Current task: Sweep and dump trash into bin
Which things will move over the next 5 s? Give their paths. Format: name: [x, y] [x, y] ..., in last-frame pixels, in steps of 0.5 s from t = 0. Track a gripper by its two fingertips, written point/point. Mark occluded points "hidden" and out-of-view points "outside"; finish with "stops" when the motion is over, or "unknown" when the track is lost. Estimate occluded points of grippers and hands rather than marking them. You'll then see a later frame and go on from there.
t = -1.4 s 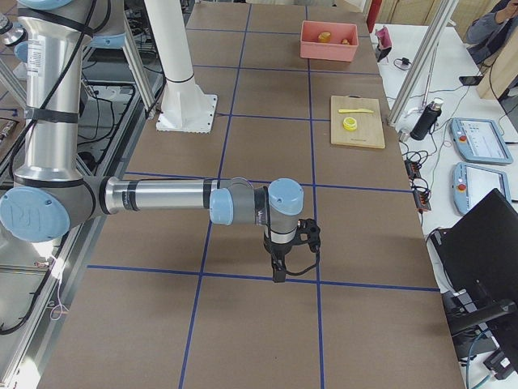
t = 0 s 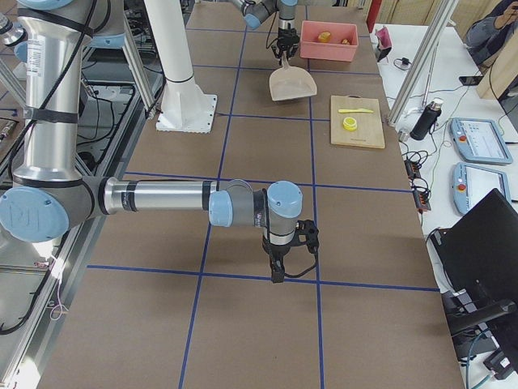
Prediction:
beige dustpan: [291, 82] [283, 87] [274, 93] stops
robot's left gripper: [284, 66]/[284, 66] [276, 76]/[276, 76] [274, 79]/[274, 79] [275, 81]/[273, 81] [289, 73]/[273, 73] [307, 51]/[293, 55] [317, 23]/[311, 31] [305, 8]/[305, 15] [291, 9]/[293, 16] outside/[294, 3] outside
robot's right gripper: [271, 252]/[275, 279] [265, 257]/[268, 285] [265, 258]/[267, 286] [264, 259]/[266, 286] [263, 261]/[264, 289] stops

